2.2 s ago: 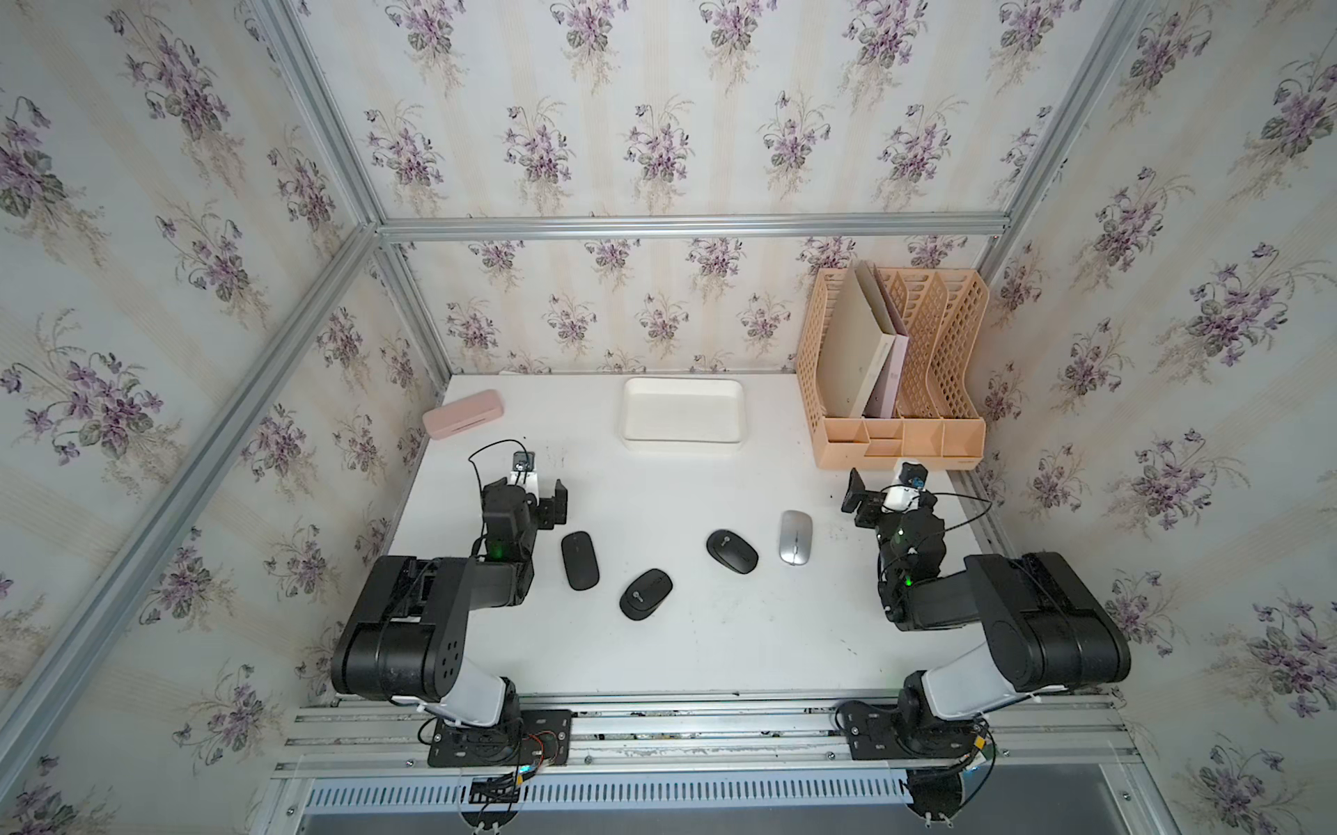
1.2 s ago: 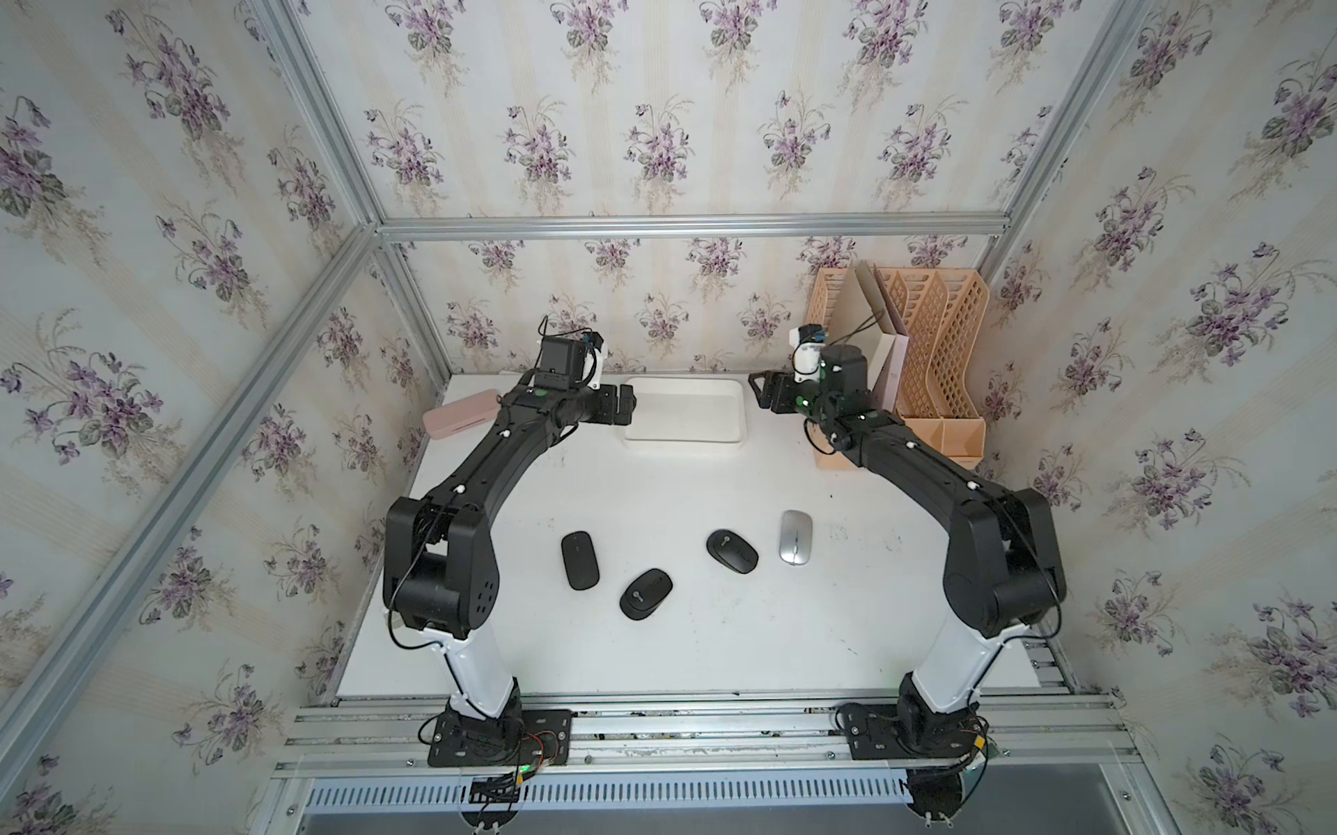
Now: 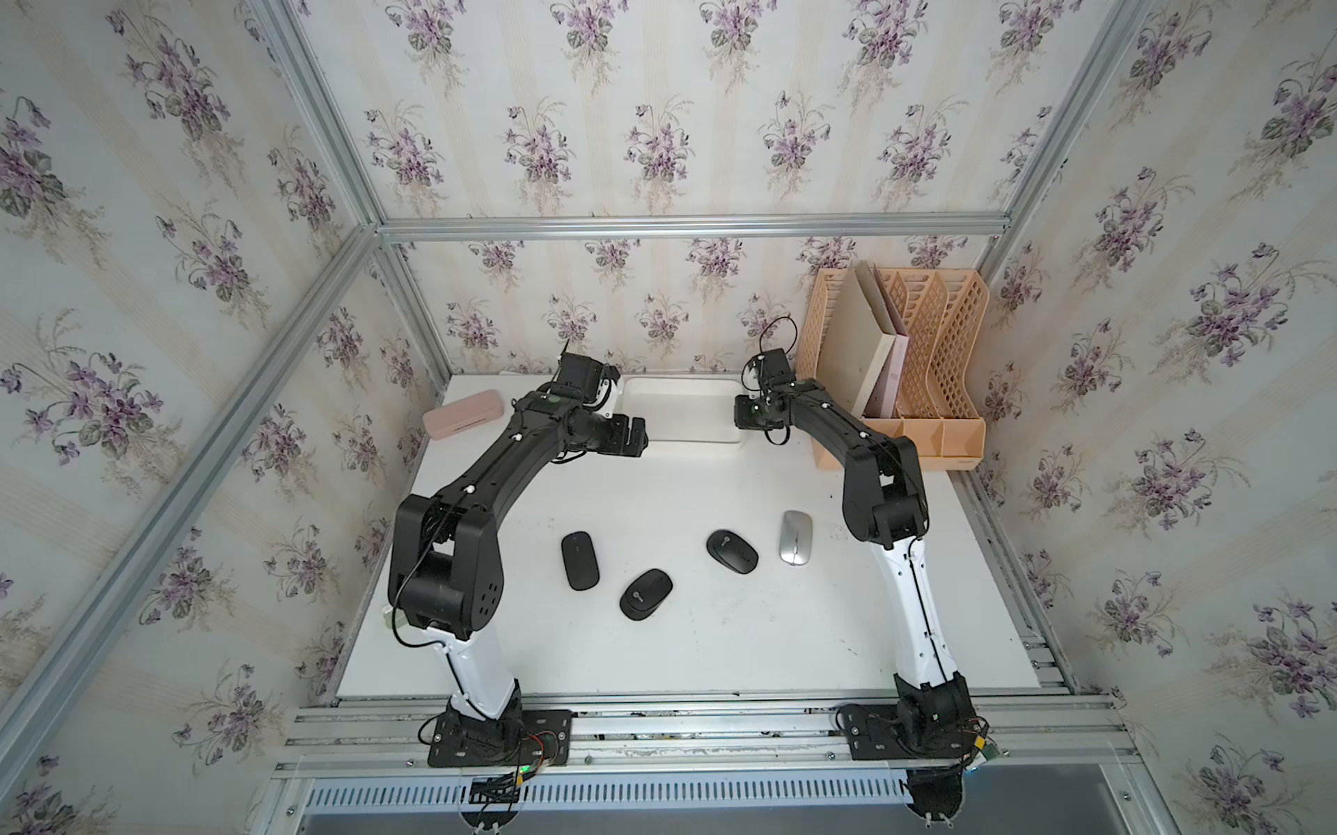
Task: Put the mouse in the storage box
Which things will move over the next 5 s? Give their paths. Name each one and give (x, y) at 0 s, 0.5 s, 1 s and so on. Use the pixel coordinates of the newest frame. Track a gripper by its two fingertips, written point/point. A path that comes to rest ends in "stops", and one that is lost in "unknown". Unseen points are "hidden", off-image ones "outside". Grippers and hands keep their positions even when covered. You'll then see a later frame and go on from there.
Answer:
white storage tray: (683, 409) (683, 417) (693, 437) (698, 477) (692, 492) stops
robot's left gripper: (600, 439)/(645, 442) (596, 459)/(642, 459) (583, 474)/(631, 475) (561, 511)/(611, 513) (561, 511)/(611, 513) (561, 514)/(611, 515) (557, 489)/(609, 491) (586, 527)/(625, 559) (581, 512)/(622, 546) (575, 521)/(617, 555) (573, 523)/(616, 556)
robot's right gripper: (735, 418)/(746, 419) (743, 425)/(745, 425) (756, 443)/(758, 443) (761, 490)/(764, 490) (757, 502)/(759, 502) (754, 508)/(768, 510) (755, 476)/(788, 480) (789, 510)/(826, 516) (783, 527)/(820, 533) stops

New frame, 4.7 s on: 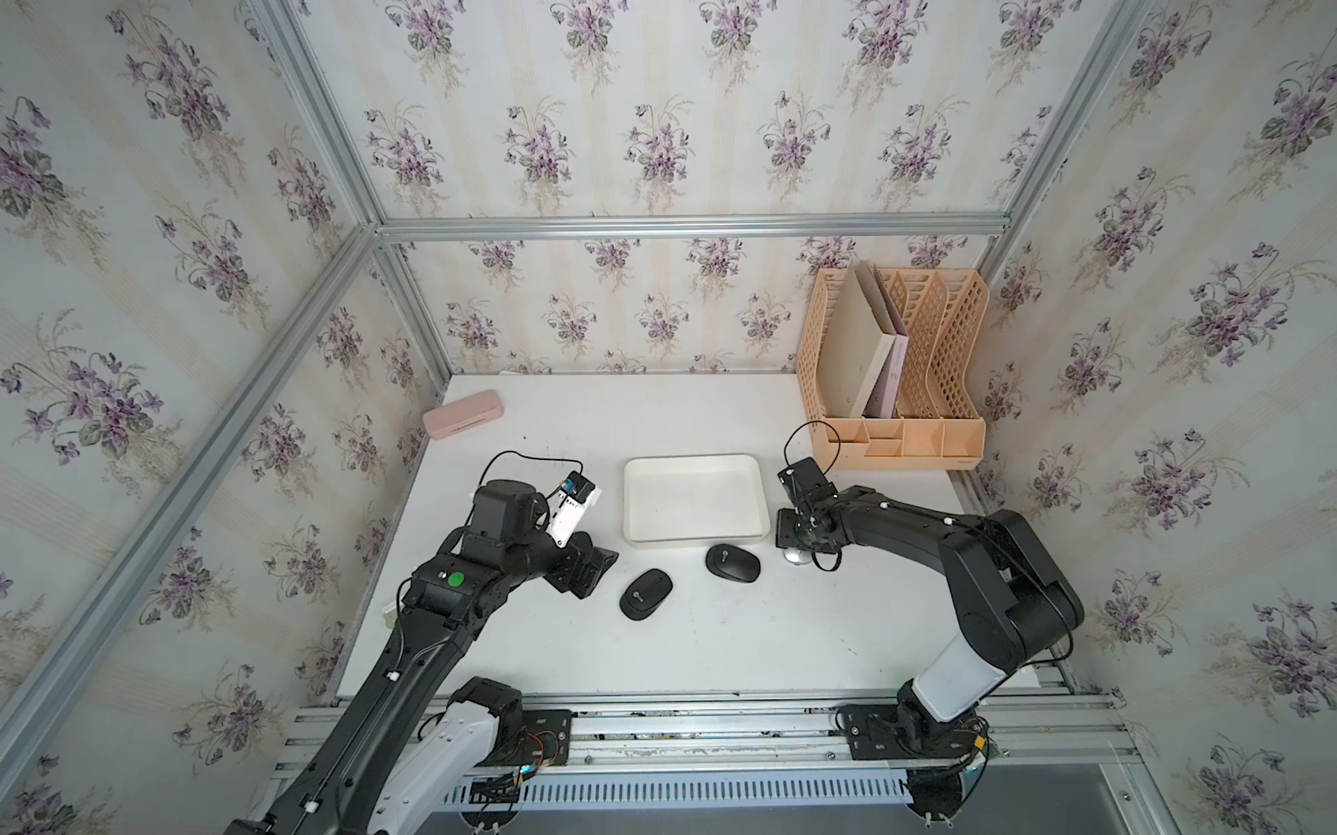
silver mouse: (796, 536) (778, 504) (749, 496) stops
robot's right gripper: (781, 535)/(812, 539) (777, 501)/(808, 505) (714, 504)/(744, 502) (719, 505)/(748, 503) (719, 503)/(748, 499) (723, 503)/(753, 499) (721, 490)/(757, 485) (725, 535)/(761, 511) (717, 579)/(751, 556) (711, 565)/(747, 539) (710, 573)/(743, 548)

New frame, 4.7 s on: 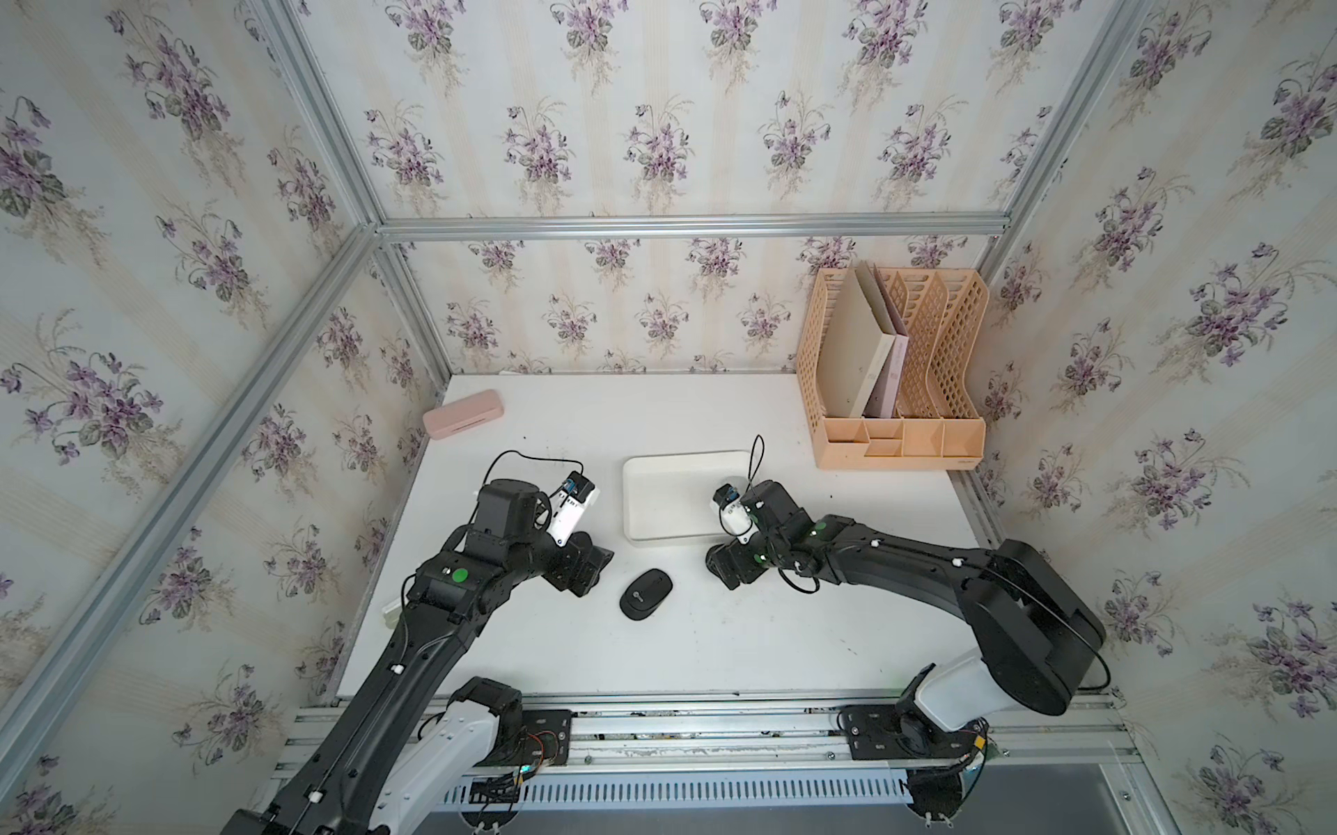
rounded black mouse: (731, 562) (729, 564) (721, 564) (719, 566) (719, 567) (692, 522) (691, 492) (703, 501) stops
robot's right gripper: (710, 567)/(744, 541) (706, 567)/(735, 546) (703, 577)/(732, 552) (701, 579)/(730, 556) (700, 573)/(725, 555) (676, 529)/(701, 512) (669, 479)/(698, 472) (686, 502)/(715, 499) (690, 493)/(720, 492) (692, 495)/(724, 493) (687, 480)/(727, 479)

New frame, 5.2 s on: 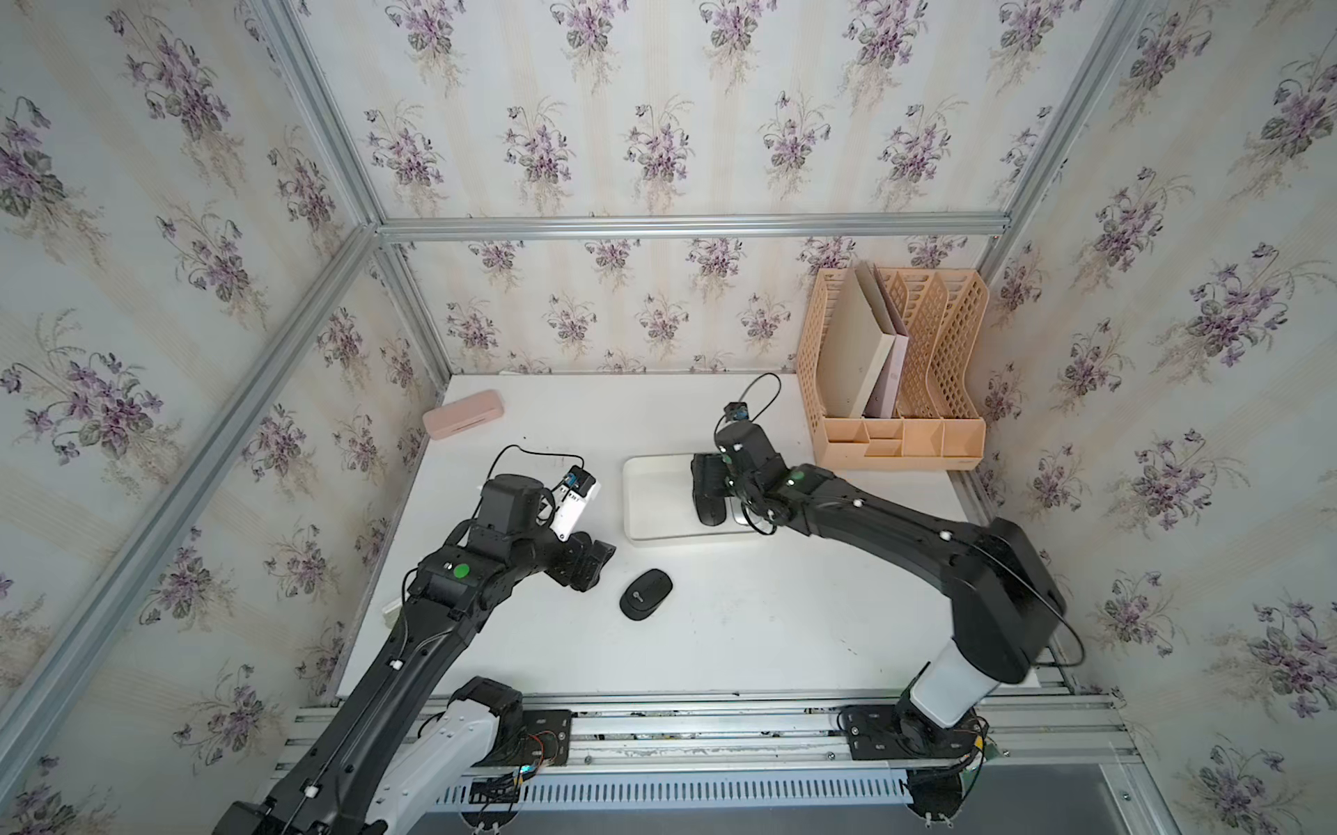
robot's left gripper: (569, 519)/(614, 550) (619, 578)/(661, 612) (630, 586)/(670, 622) (627, 584)/(665, 619) (632, 591)/(659, 615) (640, 559)/(670, 582) (657, 502)/(691, 521) (627, 561)/(658, 597) (631, 556)/(660, 595) stops
robot's right gripper: (693, 465)/(735, 463) (762, 516)/(814, 504) (758, 552)/(804, 530) (760, 543)/(806, 518) (762, 543)/(808, 518) (762, 543)/(807, 518) (770, 542)/(816, 517) stops

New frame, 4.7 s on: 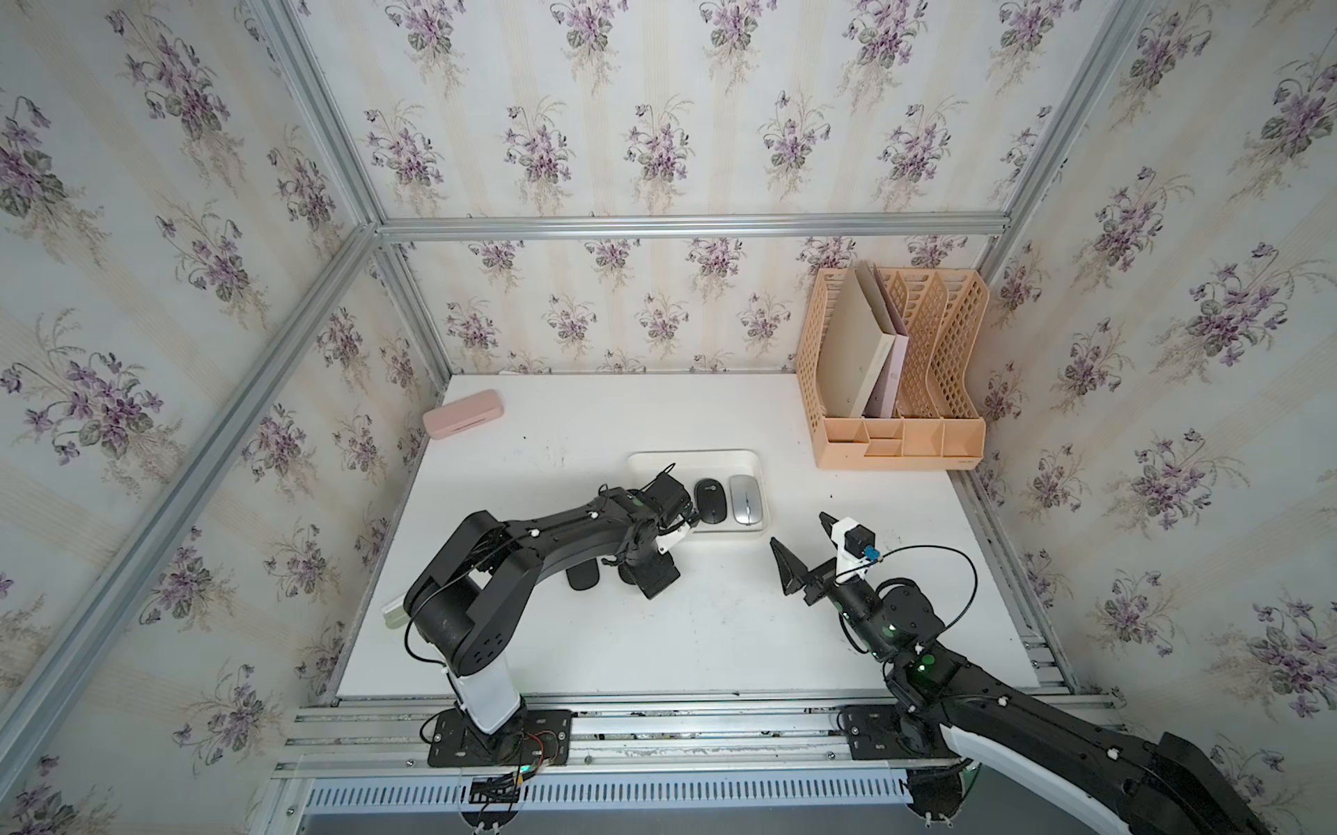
black mouse with logo: (646, 566) (648, 572) (648, 572) (654, 570) (671, 534) (672, 514) (671, 500) stops
robot's left gripper: (633, 551)/(659, 586) (632, 559)/(655, 587) (633, 565)/(654, 590) (641, 563)/(661, 586) (657, 527)/(682, 549) (660, 497)/(687, 509) (654, 492)/(682, 499) (654, 497)/(685, 502) (657, 485)/(696, 490) (555, 494)/(603, 494) (539, 547)/(592, 545)

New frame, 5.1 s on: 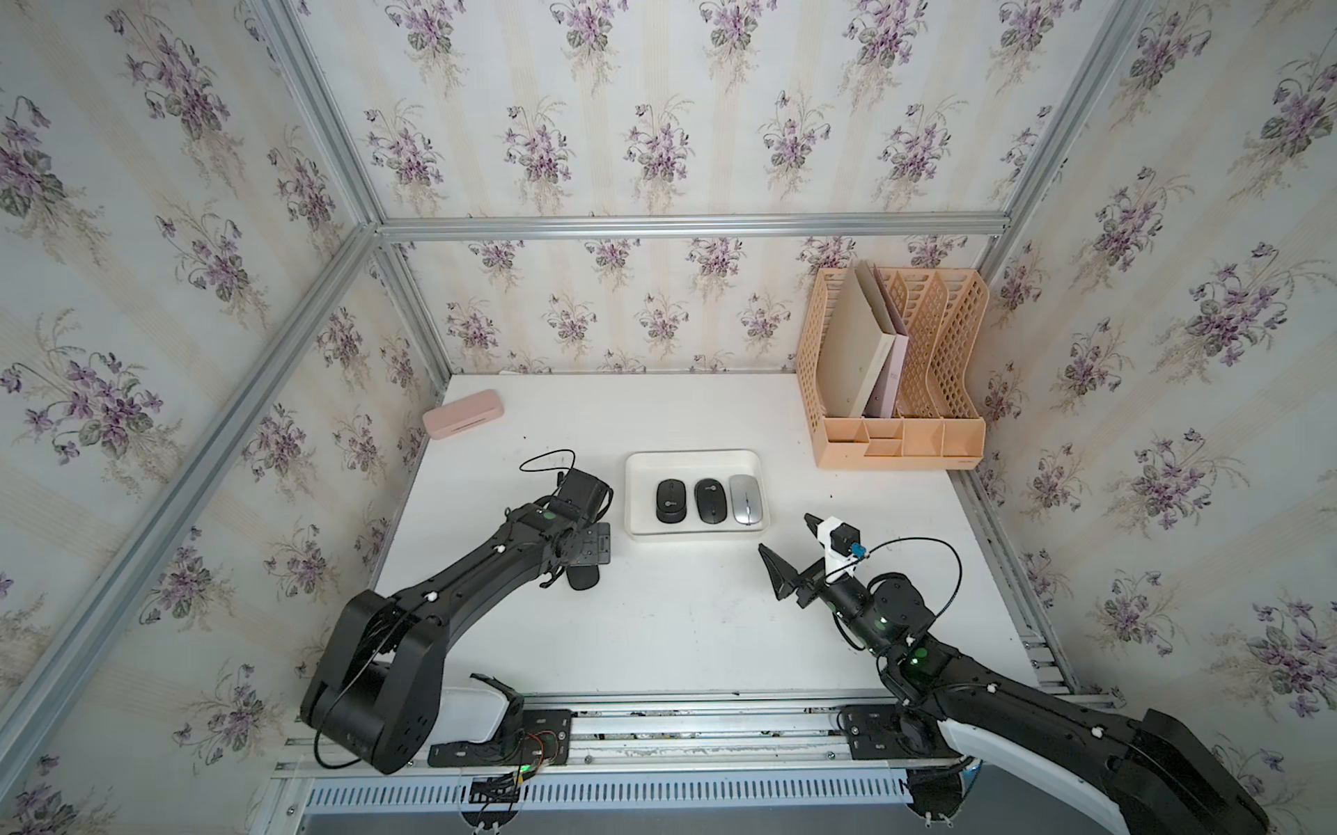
flat black mouse: (581, 559) (581, 559) (584, 558) (582, 565) (589, 545) (627, 503) (644, 494) (644, 502) stops
robot's left gripper: (542, 547)/(595, 546) (556, 561)/(602, 558) (569, 552)/(604, 549) (567, 559)/(598, 557) (572, 538)/(605, 538) (616, 482)/(649, 484) (636, 476)/(667, 478) (632, 486)/(666, 490) (625, 464)/(667, 469) (541, 481)/(597, 495) (485, 533)/(541, 533)
robot's right gripper: (761, 546)/(805, 517) (762, 546)/(805, 517) (762, 545)/(806, 516) (762, 545)/(806, 517) (762, 545)/(806, 517) (763, 544)/(808, 516) (766, 542)/(810, 515) (766, 542)/(811, 514) (767, 540)/(813, 514) (804, 516)/(860, 505) (842, 510)/(900, 509)

